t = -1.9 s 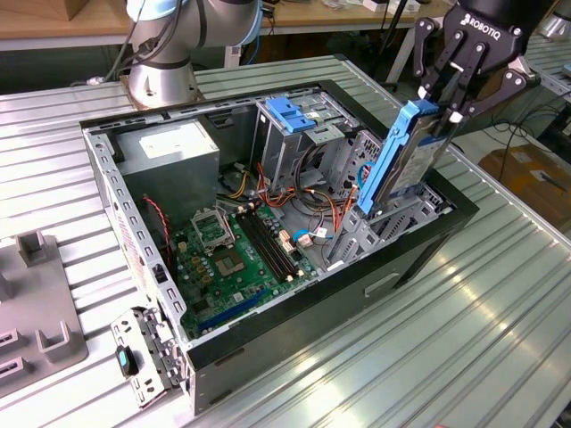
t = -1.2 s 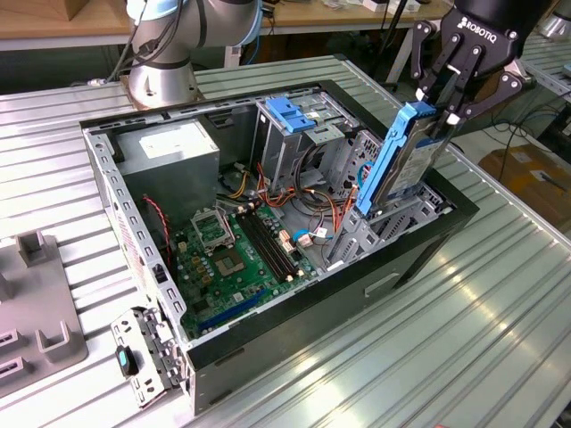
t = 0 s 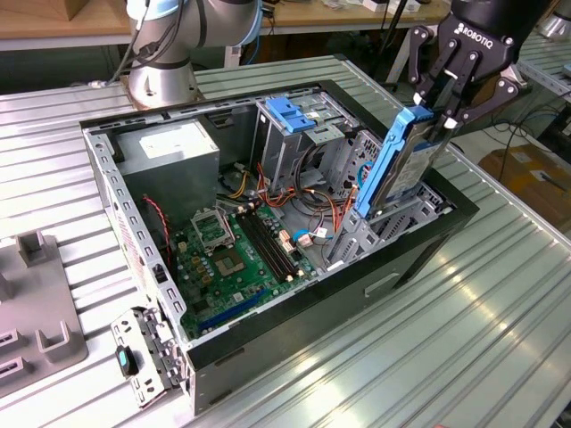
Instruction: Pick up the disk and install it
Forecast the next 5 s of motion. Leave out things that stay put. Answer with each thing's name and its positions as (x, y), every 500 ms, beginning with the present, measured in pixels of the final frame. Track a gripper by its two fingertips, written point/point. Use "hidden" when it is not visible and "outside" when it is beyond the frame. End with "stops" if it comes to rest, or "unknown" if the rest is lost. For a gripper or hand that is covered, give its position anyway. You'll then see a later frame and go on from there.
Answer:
hard disk in blue caddy: (405, 160) (404, 161) (403, 163) (401, 166) (398, 173) (393, 181) (389, 189) (386, 195) (383, 199) (381, 204) (377, 212)
gripper: (419, 125)/(435, 137) (418, 127)/(434, 139) (417, 128)/(433, 141) (414, 134)/(429, 146) (409, 142)/(424, 155) (404, 151)/(418, 164) (400, 159)/(413, 171) (396, 165)/(409, 177) (392, 171)/(405, 183) (389, 177)/(401, 189) (387, 180)/(400, 192)

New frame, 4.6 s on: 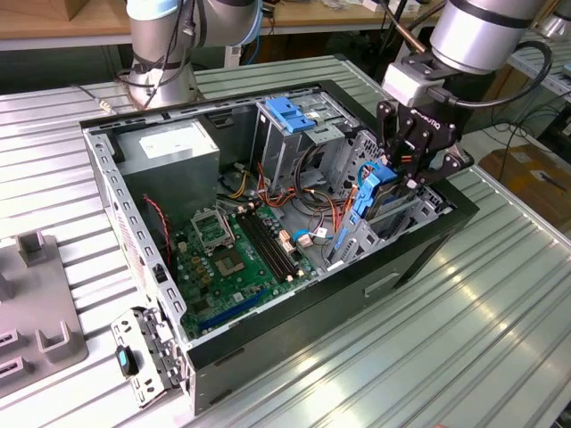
hard disk in blue caddy: (380, 205) (376, 214) (372, 222) (369, 229) stops
gripper: (388, 179)/(400, 191) (387, 180)/(400, 192) (386, 178)/(402, 193) (384, 176)/(403, 194) (383, 177)/(402, 195) (382, 178)/(402, 196) (382, 178)/(402, 196) (383, 178)/(402, 196) (385, 176)/(404, 194) (389, 169)/(409, 187) (388, 164)/(407, 182)

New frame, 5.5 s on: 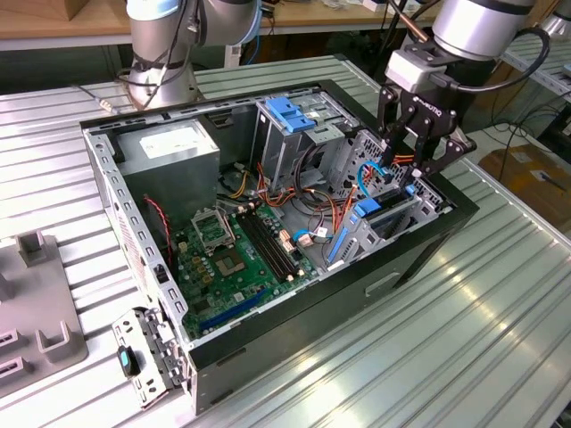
gripper: (388, 164)/(407, 181) (386, 169)/(405, 186) (386, 169)/(405, 186) (387, 171)/(403, 185) (393, 177)/(396, 180) (393, 177)/(396, 180) (390, 179)/(393, 181) stops

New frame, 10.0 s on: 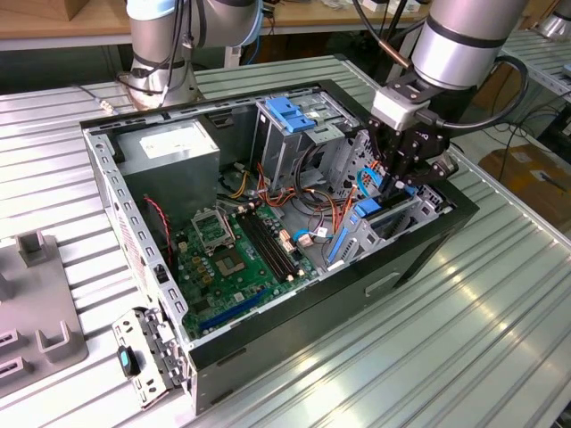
gripper: (388, 188)/(391, 191) (388, 188)/(391, 191) (383, 184)/(396, 195) (384, 182)/(398, 193) (387, 177)/(401, 188) stops

